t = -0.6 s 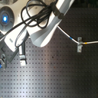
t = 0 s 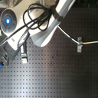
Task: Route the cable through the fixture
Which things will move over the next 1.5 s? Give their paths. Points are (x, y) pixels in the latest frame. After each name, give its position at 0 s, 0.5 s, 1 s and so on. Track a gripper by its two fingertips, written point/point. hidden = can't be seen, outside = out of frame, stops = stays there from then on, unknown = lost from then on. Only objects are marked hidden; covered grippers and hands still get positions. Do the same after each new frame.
robot's right gripper: (28, 34)/(29, 34) (26, 32)/(27, 31) (25, 30)/(26, 29) (24, 28)/(24, 27)

